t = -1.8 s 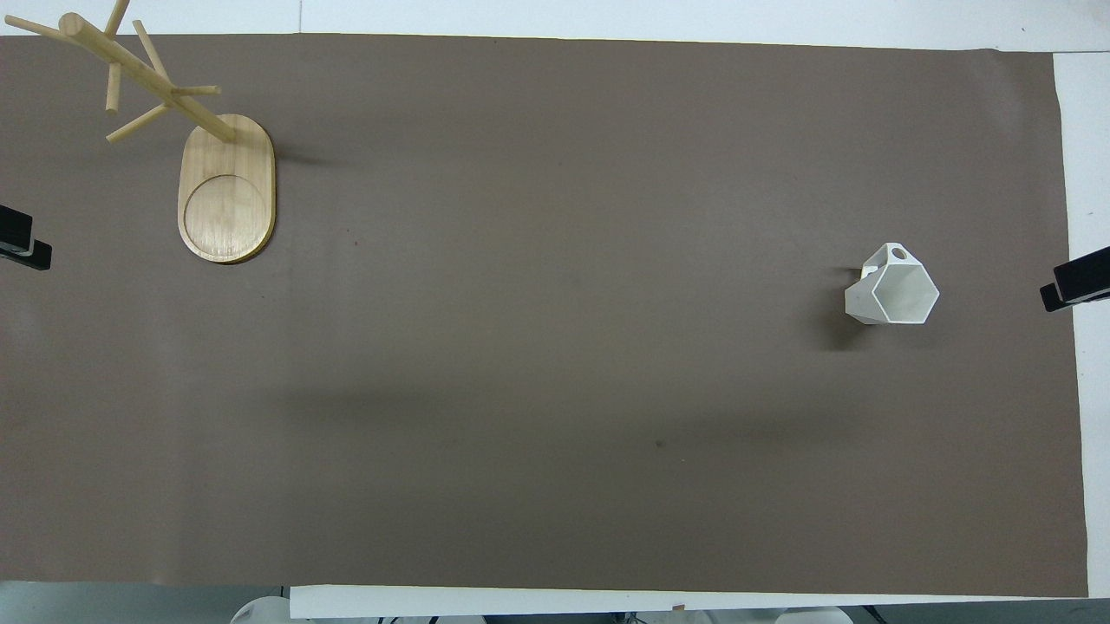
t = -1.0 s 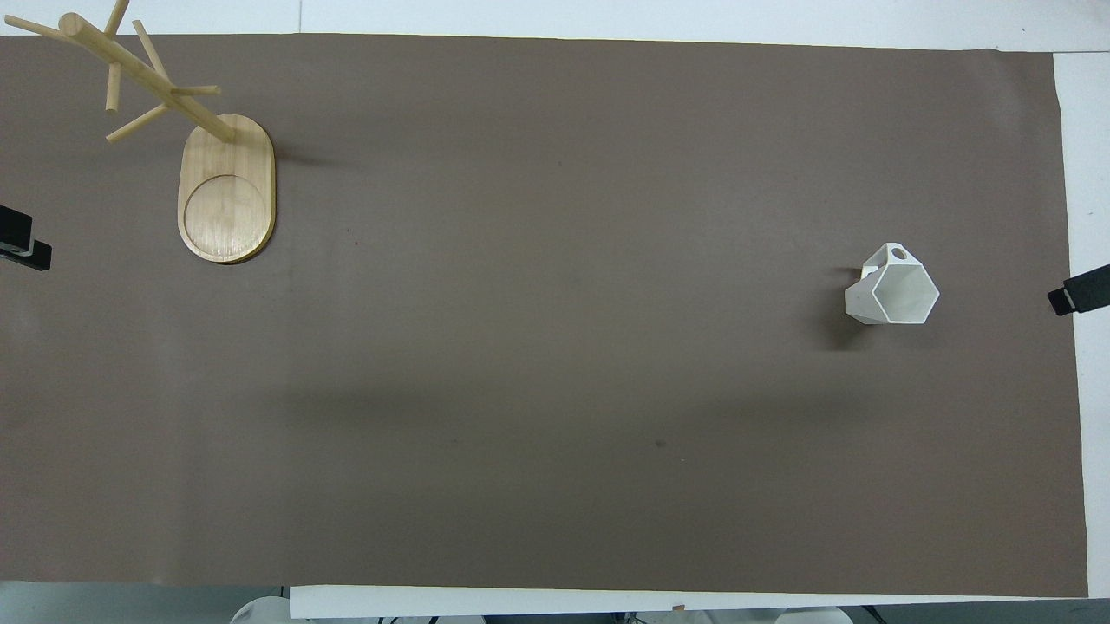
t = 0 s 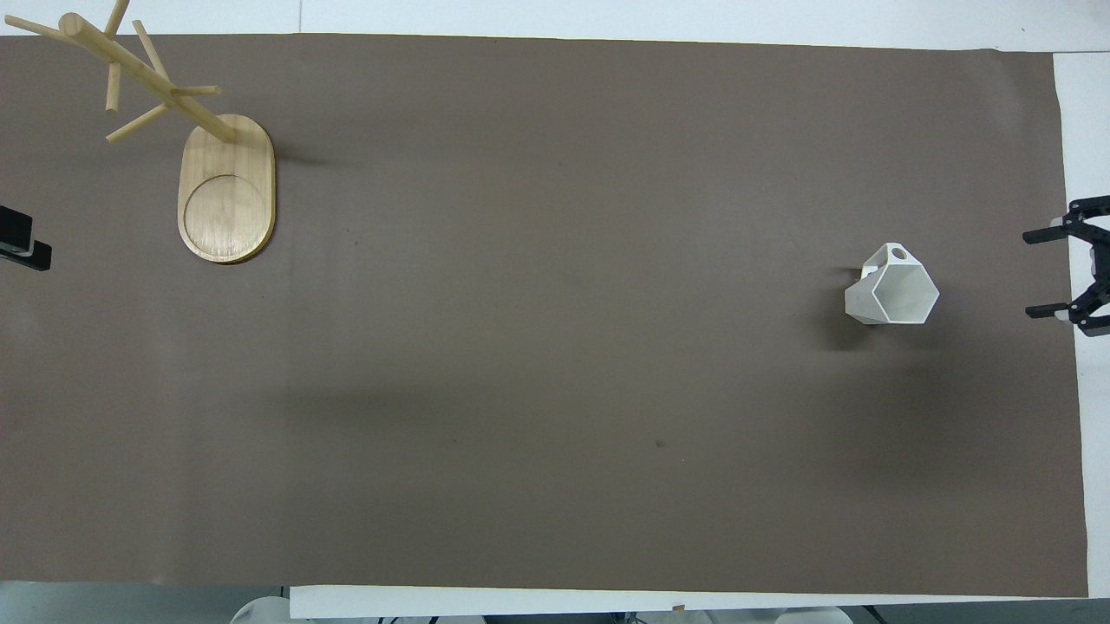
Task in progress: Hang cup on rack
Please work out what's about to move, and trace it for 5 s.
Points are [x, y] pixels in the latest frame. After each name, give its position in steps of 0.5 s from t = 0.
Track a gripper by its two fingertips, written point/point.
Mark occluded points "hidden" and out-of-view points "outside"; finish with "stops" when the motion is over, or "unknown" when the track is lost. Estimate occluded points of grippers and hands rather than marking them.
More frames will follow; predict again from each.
white hexagonal cup: [893, 286] [893, 286] [893, 286] [891, 285] [889, 285] [883, 287] [835, 273] [718, 236] [613, 224] [551, 225] [534, 224]
robot's left gripper: [43, 256]/outside [43, 257]/outside [43, 257]/outside [43, 257]/outside [43, 257]/outside [43, 257]/outside [43, 257]/outside [43, 257]/outside [43, 257]/outside [52, 257]/outside [208, 242]/[109, 244]
robot's right gripper: [1024, 240]/[1027, 308] [948, 260]/[951, 322] [910, 274]/[915, 335] [897, 265]/[900, 326] [879, 263]/[883, 324] [861, 272]/[866, 331] [826, 261]/[833, 313] [684, 226]/[694, 279] [582, 207]/[586, 262] [527, 215]/[528, 271] [514, 212]/[512, 268]

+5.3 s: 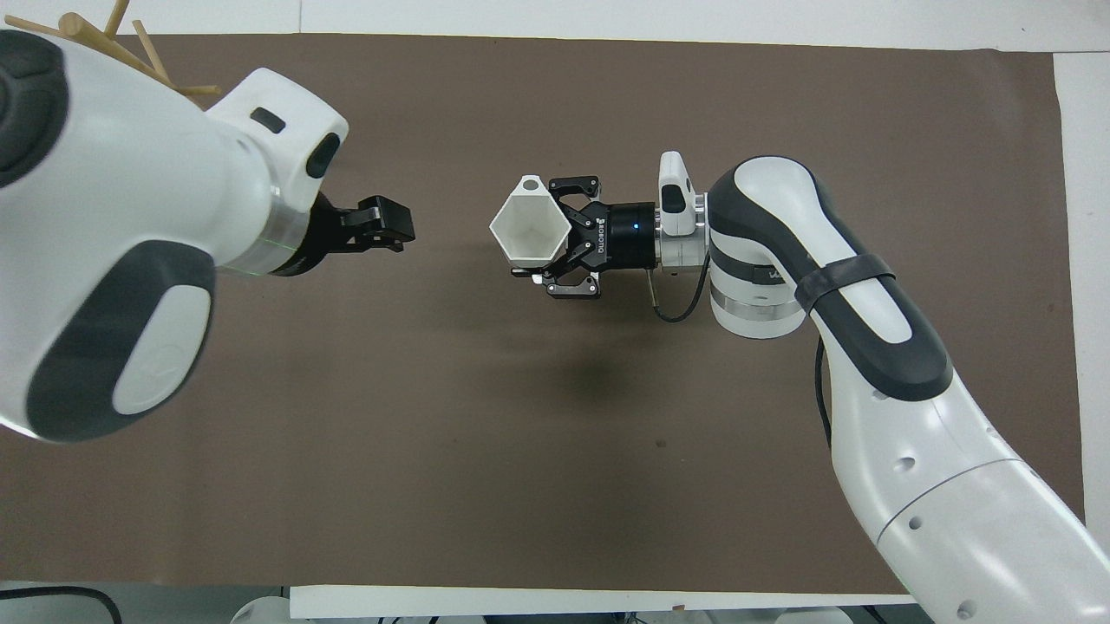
white hexagonal cup: [529, 224] [526, 224] [525, 224] [526, 223] [529, 220] [523, 216] [474, 156] [420, 136] [369, 143] [311, 126] [282, 124]
robot's left gripper: [391, 238]/[305, 256] [493, 222]/[419, 250] [509, 214]/[448, 243] [519, 237]/[493, 252] [507, 245]/[504, 247] [505, 242]/[502, 244] [472, 185]/[470, 187] [407, 159]/[405, 162] [349, 169]/[348, 171] [308, 156]/[307, 158] [277, 153]/[276, 155]
robot's right gripper: [515, 211]/[513, 267] [513, 212]/[510, 267] [514, 211]/[511, 266] [514, 211]/[511, 266] [518, 209]/[514, 263] [529, 202]/[527, 270] [675, 194]/[681, 263] [856, 179]/[864, 253] [984, 176]/[973, 251] [1066, 209]/[1011, 265] outside/[1067, 263]

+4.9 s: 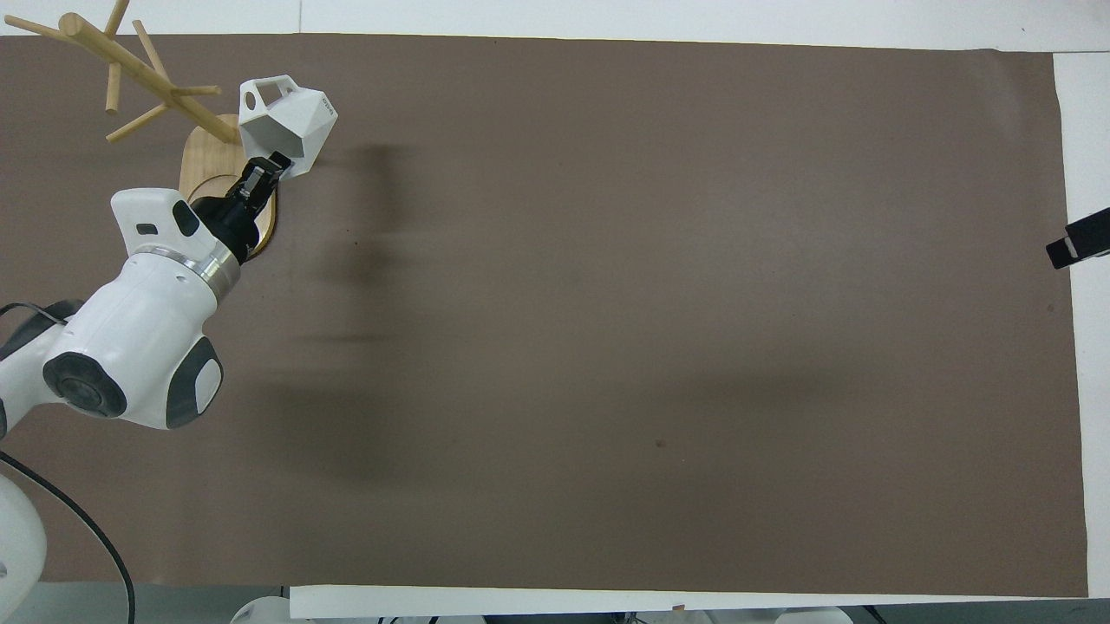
white hexagonal cup: [288, 125] [258, 119] [250, 117] [229, 118] [220, 110] [219, 121] stops
robot's left gripper: [281, 154]/[280, 156] [252, 149]/[251, 151] [244, 145]/[243, 147] [224, 149]/[223, 152] [220, 142]/[210, 171] [199, 154]/[173, 209] [181, 167]/[139, 227] [168, 185]/[98, 235] [110, 223]/[23, 235] [95, 216]/[4, 213] [51, 225]/outside
robot's right gripper: outside/[1057, 256] outside/[1055, 307] outside/[1049, 304] stops

